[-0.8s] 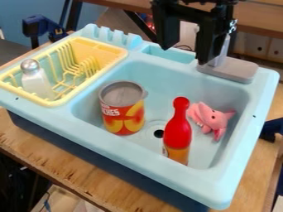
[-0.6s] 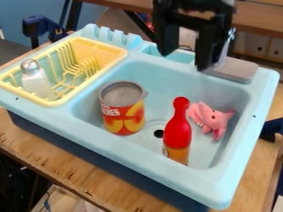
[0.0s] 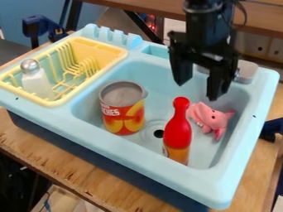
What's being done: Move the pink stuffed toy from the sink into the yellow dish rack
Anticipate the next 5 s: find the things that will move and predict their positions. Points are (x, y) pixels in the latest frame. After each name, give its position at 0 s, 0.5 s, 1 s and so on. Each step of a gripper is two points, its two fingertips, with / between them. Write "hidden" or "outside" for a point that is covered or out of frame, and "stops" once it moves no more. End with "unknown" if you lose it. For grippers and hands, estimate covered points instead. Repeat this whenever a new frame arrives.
pink stuffed toy: (210, 119) (210, 118) (208, 111) (206, 104) (204, 96) (164, 61) (124, 25) (94, 25) (79, 47) (75, 64) (69, 69)
black robot gripper: (182, 83)/(215, 98) (183, 97)/(212, 111) (186, 97)/(210, 108) (189, 97)/(207, 105) (192, 97)/(205, 101) (152, 61)/(164, 64) (111, 25)/(123, 28) (82, 25)/(94, 26) (70, 46)/(81, 47) (67, 63)/(79, 63) (60, 59)/(76, 58)

